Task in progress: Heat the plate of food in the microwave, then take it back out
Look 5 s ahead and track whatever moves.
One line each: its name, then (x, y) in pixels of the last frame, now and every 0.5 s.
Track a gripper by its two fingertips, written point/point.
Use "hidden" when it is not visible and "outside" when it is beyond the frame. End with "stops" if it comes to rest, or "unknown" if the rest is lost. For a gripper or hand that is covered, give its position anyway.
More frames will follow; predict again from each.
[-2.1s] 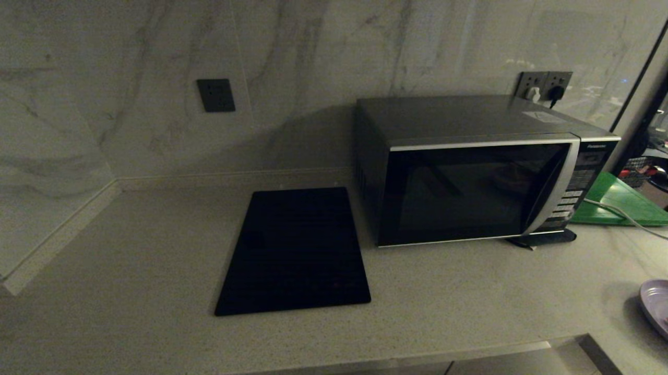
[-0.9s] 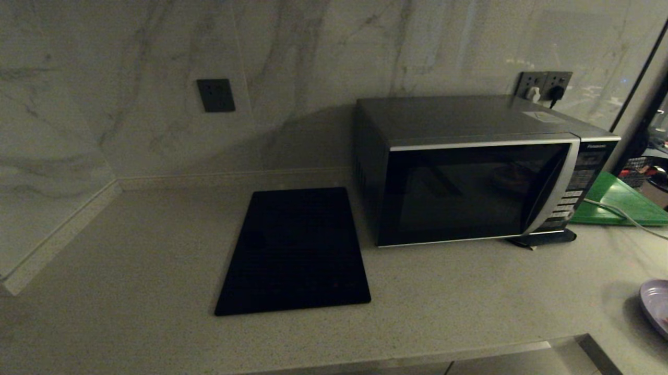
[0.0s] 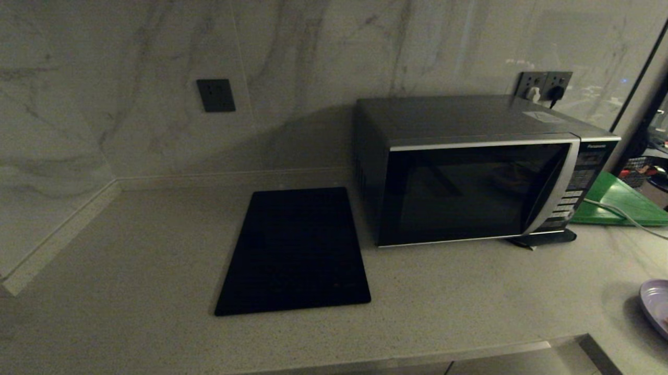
robot's right gripper: outside outside outside outside outside outside outside (612, 182)/(614, 182) (628, 219)/(630, 219) (652, 221)/(654, 221) (627, 226)/outside

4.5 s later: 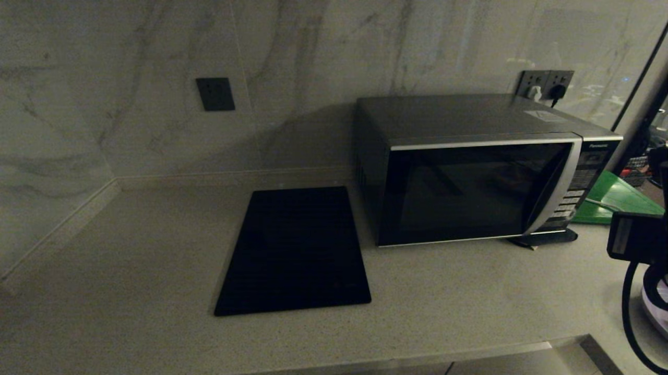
robot's right gripper: (652, 221)/(655, 221) (626, 228)/outside (586, 207)/(664, 218) (570, 197)/(644, 215) (569, 217)/(640, 235) (571, 219)/(642, 239) (554, 202)/(618, 222) (537, 199)/(592, 212) (538, 194)/(592, 206) (544, 195)/(599, 207) (551, 198)/(607, 211)

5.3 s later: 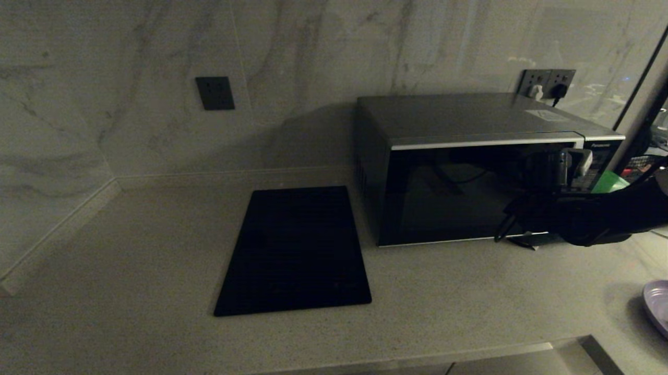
microwave door: (472, 192) (472, 192) (472, 192) (472, 192) (476, 192) (478, 193) (481, 194) stops
robot's right gripper: (553, 197)/(608, 209) (549, 200)/(603, 212) (543, 199)/(597, 211) (545, 199)/(594, 210) (560, 204)/(572, 206) (566, 207)/(570, 209) (575, 213)/(579, 214) (577, 215)/(582, 216) (576, 213)/(577, 213) (582, 203)/(584, 203) (651, 126)/(653, 126)

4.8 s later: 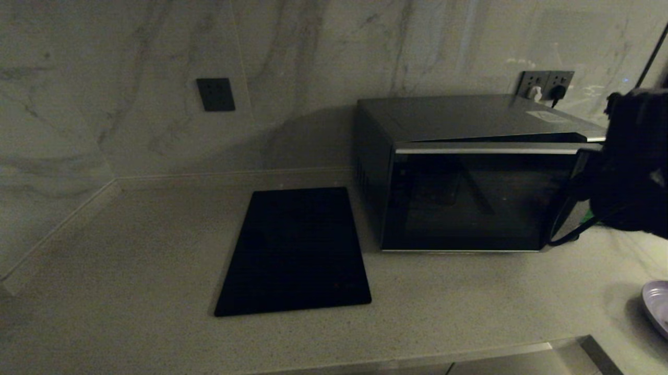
microwave door: (484, 197) (484, 197) (484, 197) (484, 197) (484, 197) (484, 197) (490, 201) (502, 208) (512, 215) (516, 218) (517, 219)
robot's right gripper: (620, 166)/(622, 167) (647, 110)/(649, 110) (609, 100)/(611, 100) (600, 127)/(601, 128) (593, 139)/(594, 139) (583, 141)/(585, 142) (583, 149)/(584, 150) (598, 170)/(599, 171) (622, 150)/(623, 151) (606, 151)/(607, 152) (590, 165)/(591, 165)

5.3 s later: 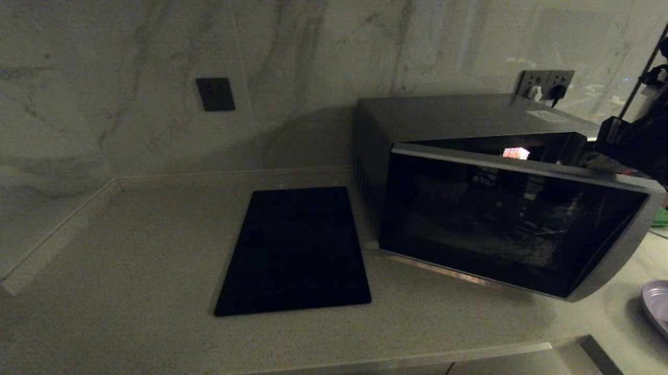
microwave door: (518, 219) (529, 237) (531, 253) (527, 269) (513, 278) (499, 286) (483, 289) (471, 291) stops
robot's right gripper: (590, 174)/(592, 175) (587, 194)/(588, 194) (591, 212)/(593, 213) (585, 224)/(587, 225) (577, 226)/(579, 226) (618, 192)/(620, 192) outside (614, 201)/(616, 202) outside outside outside

